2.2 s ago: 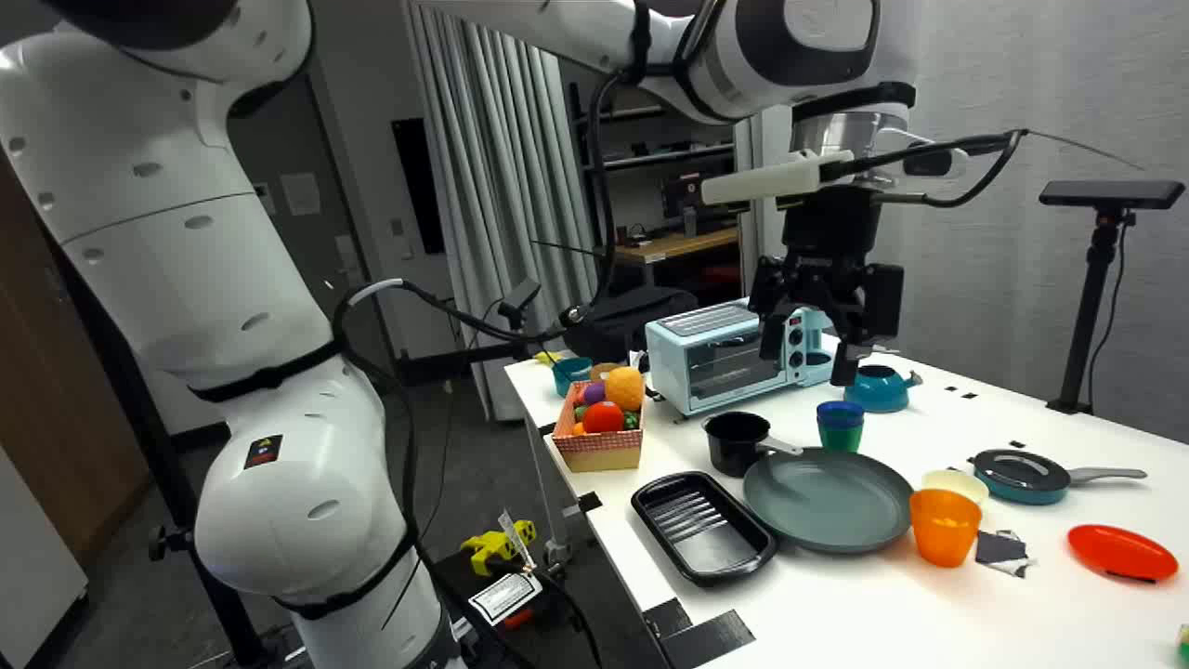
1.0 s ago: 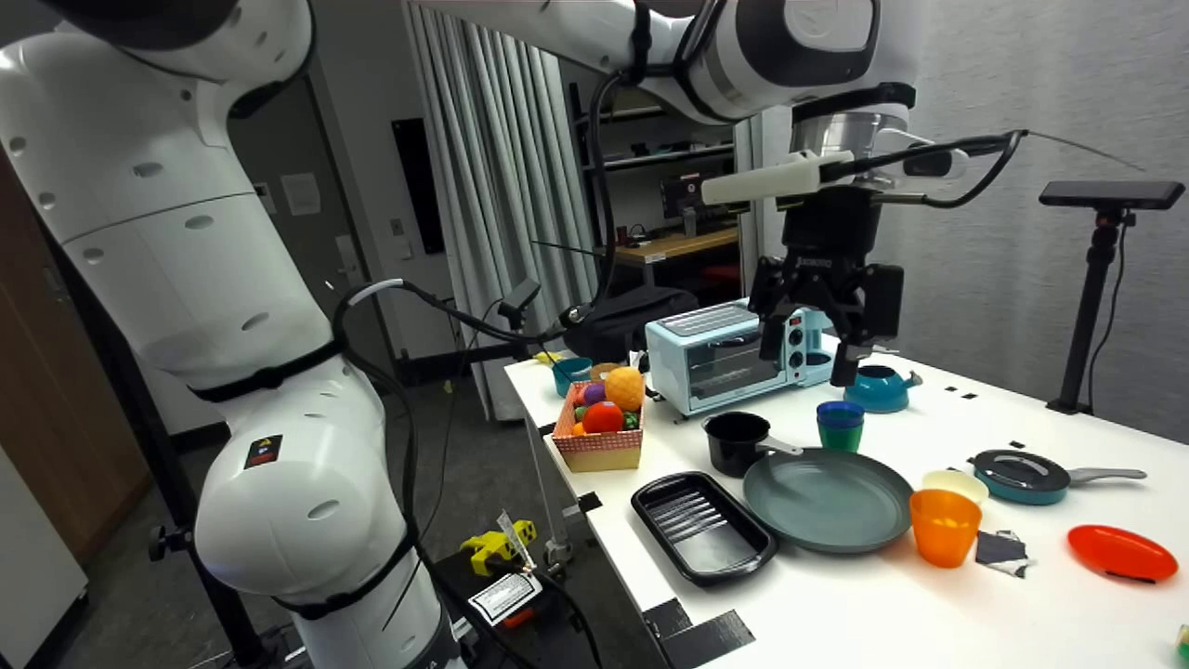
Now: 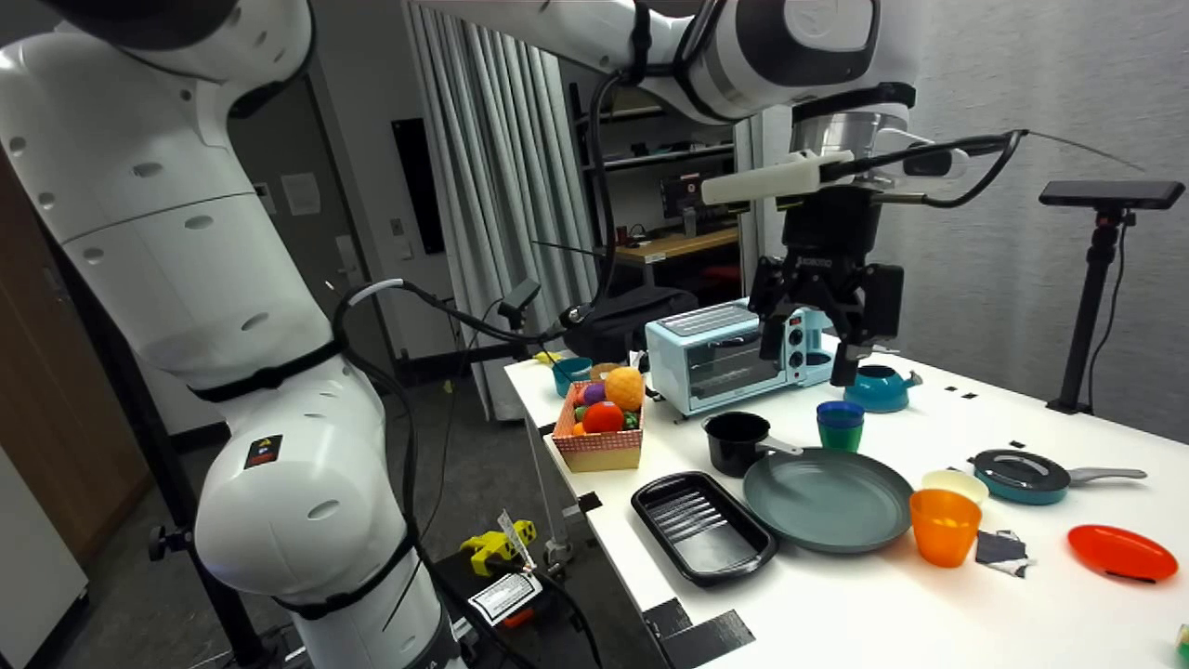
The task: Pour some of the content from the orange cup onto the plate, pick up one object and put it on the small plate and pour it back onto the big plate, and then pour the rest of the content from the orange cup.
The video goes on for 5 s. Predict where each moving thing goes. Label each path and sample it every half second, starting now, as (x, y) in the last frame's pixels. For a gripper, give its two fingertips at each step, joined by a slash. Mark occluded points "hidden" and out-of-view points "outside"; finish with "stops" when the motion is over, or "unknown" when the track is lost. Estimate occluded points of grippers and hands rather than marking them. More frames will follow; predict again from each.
gripper: (839, 385)/(771, 361) (839, 385)/(771, 361) (876, 370)/(804, 349) (995, 344)/(911, 329) (1044, 341)/(957, 328) (1039, 345)/(952, 331) (1030, 379)/(947, 364) (1020, 420)/(941, 404) (1002, 479)/(926, 461) (999, 505)/(921, 488) (998, 505)/(920, 488)

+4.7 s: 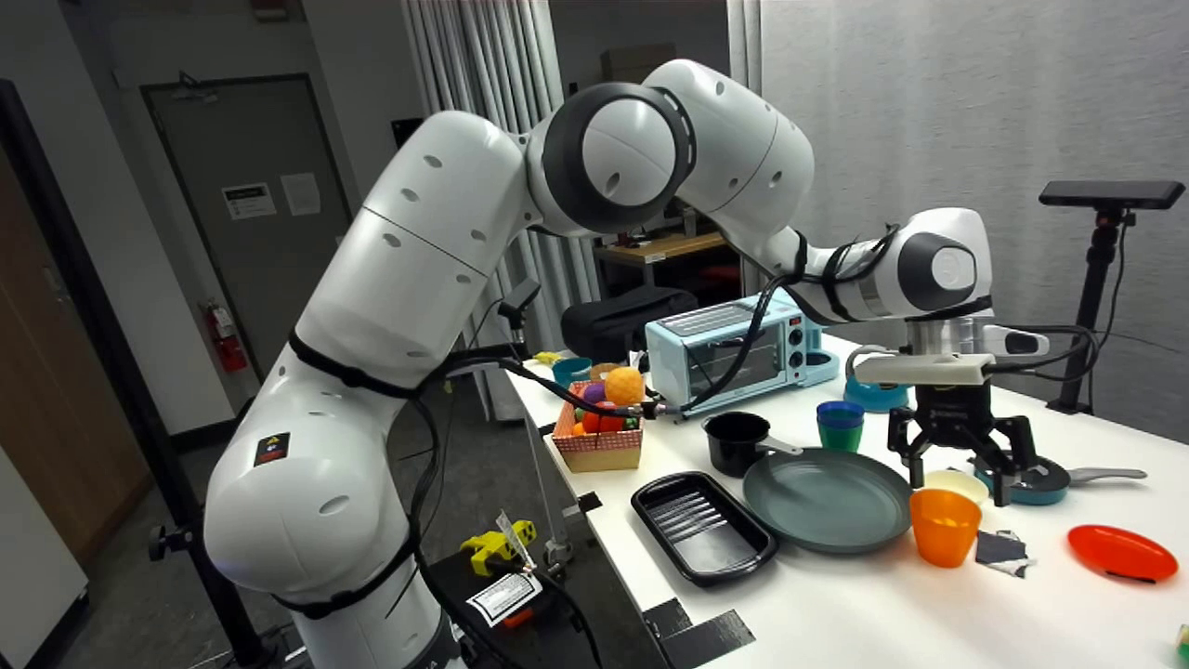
gripper: (998, 505)/(920, 488) (994, 502)/(917, 485) (960, 492)/(891, 475) (977, 512)/(906, 493) (977, 523)/(906, 502) (984, 529)/(912, 507) (980, 529)/(910, 506) (977, 509)/(908, 487) (981, 508)/(912, 485) (975, 532)/(907, 507) (967, 533)/(911, 513)

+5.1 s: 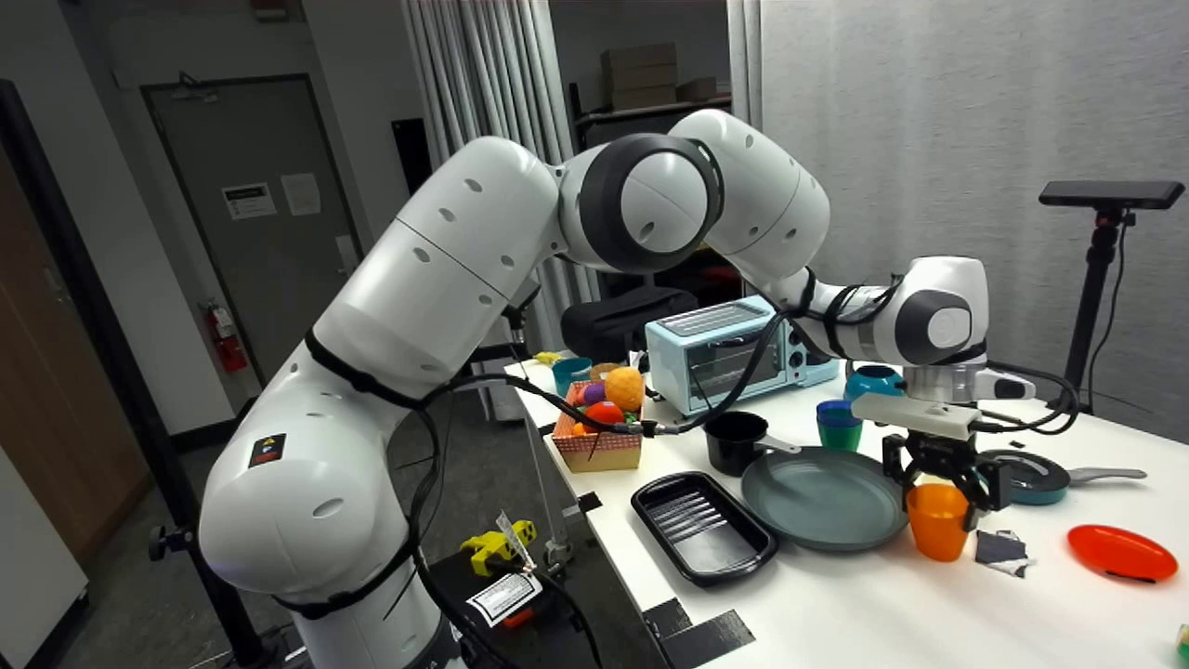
orange cup: (938, 520) (923, 460) (895, 429) (860, 412) (835, 395) (840, 377) (844, 359) (845, 345) (841, 334) (840, 319) (843, 312)
gripper: (966, 532)/(911, 512) (956, 471)/(901, 456) (912, 432)/(860, 423) (862, 426)/(816, 419) (860, 396)/(816, 392) (871, 368)/(826, 367) (881, 357)/(834, 357) (877, 344)/(830, 346) (876, 337)/(829, 339) (873, 315)/(826, 319) (873, 313)/(827, 318)

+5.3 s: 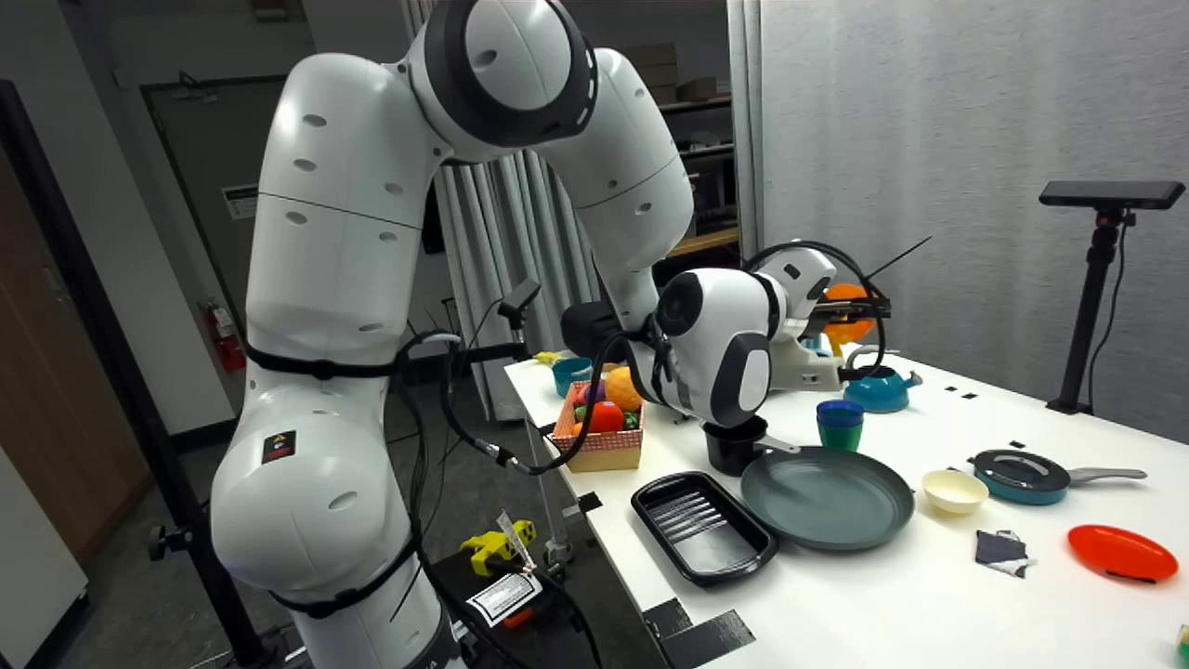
orange cup: (847, 312) (852, 324) (884, 385) (908, 419) (931, 448) (953, 478) (955, 510) (956, 526) (959, 537) stops
yellow toy fry: hidden (827, 498) (851, 522) stops
gripper: (878, 313)/(831, 317) (884, 323)/(837, 326) (907, 396)/(857, 395) (931, 454)/(876, 446) (942, 446)/(885, 436) (984, 484)/(922, 468) (987, 529)/(925, 508) (994, 536)/(920, 511) (998, 532)/(921, 506) (979, 471)/(906, 454) (924, 435)/(856, 427)

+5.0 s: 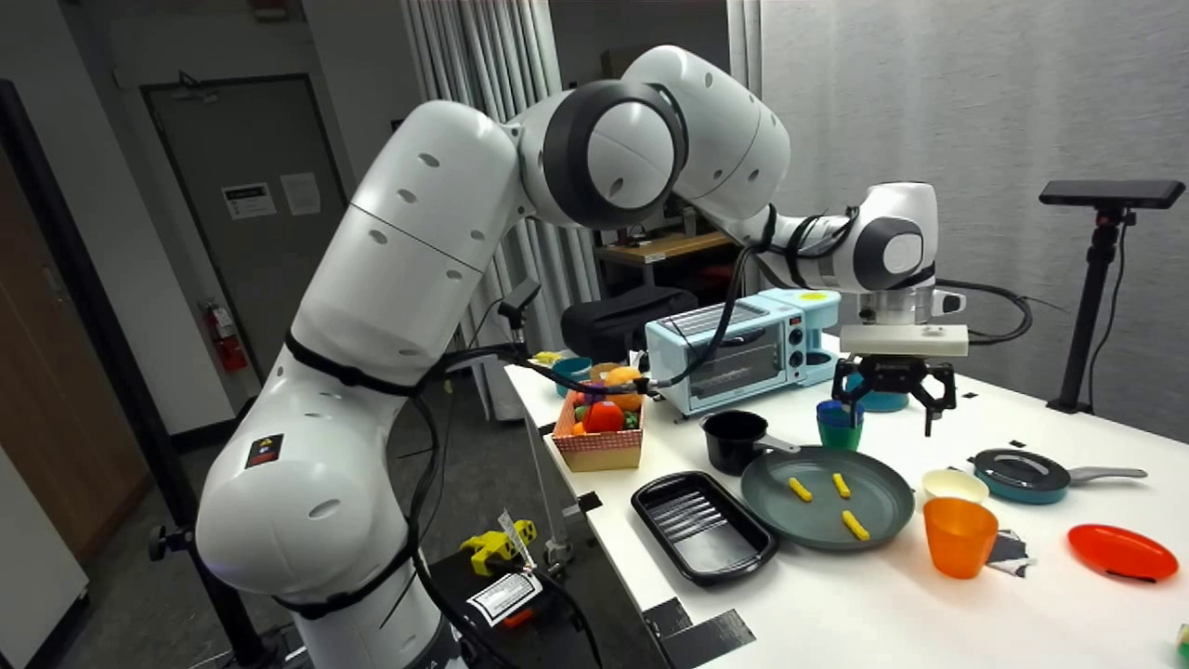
yellow toy fry: (842, 485) (842, 485) (842, 485) (842, 485) (842, 485) (849, 485) (857, 485) (889, 476) (920, 470) (933, 475) (940, 483)
gripper: (924, 435)/(856, 427) (873, 451)/(812, 449) (864, 473)/(807, 475) (870, 498)/(815, 500) (869, 489)/(814, 492) (856, 491)/(825, 493) (854, 492)/(846, 492) (894, 483)/(885, 483) (926, 476)/(916, 475) (951, 476)/(941, 474) (978, 481)/(947, 478)

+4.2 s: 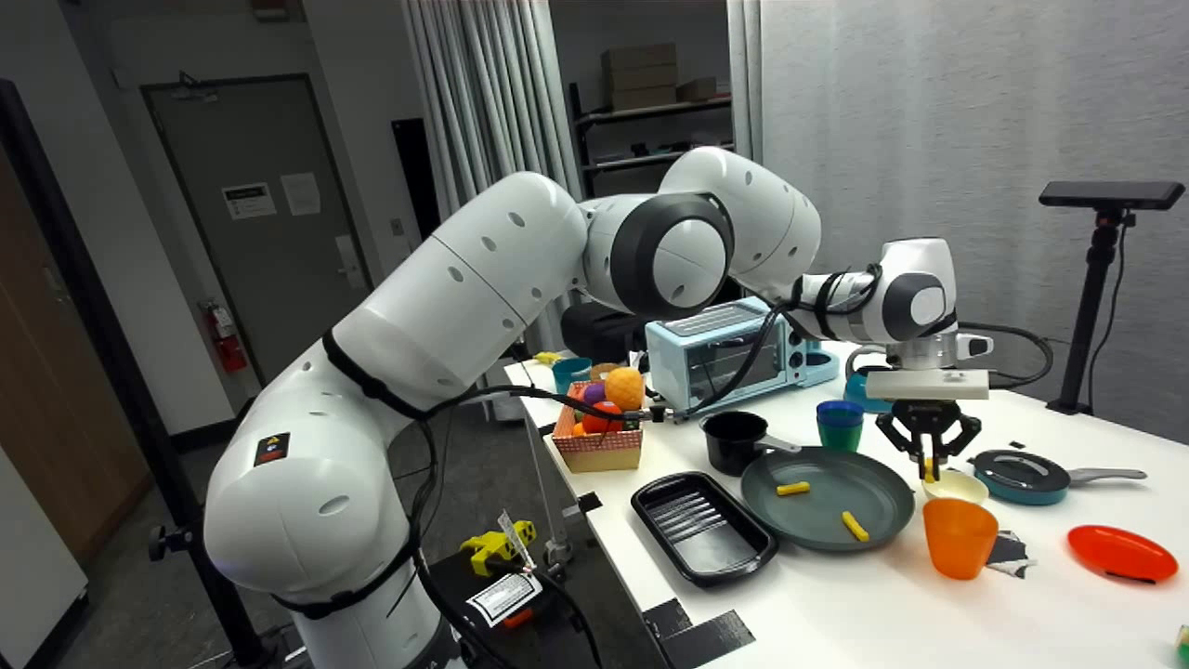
small cream plate: (953, 491) (953, 491) (953, 491) (953, 491) (953, 491) (953, 491) (953, 491) (955, 491) (951, 484) (938, 455) (922, 419)
yellow toy fry: (929, 470) (936, 478) (942, 486) (948, 492) (948, 492) (948, 492) (948, 492) (953, 492) (953, 484) (942, 456) (926, 421)
gripper: (934, 477)/(925, 476) (961, 476)/(950, 475) (990, 483)/(942, 478) (1017, 485)/(943, 476) (1018, 493)/(945, 481) (1019, 493)/(946, 481) (1018, 505)/(964, 495) (997, 508)/(986, 506) (984, 490)/(981, 490) (966, 459)/(964, 458) (951, 421)/(949, 420)

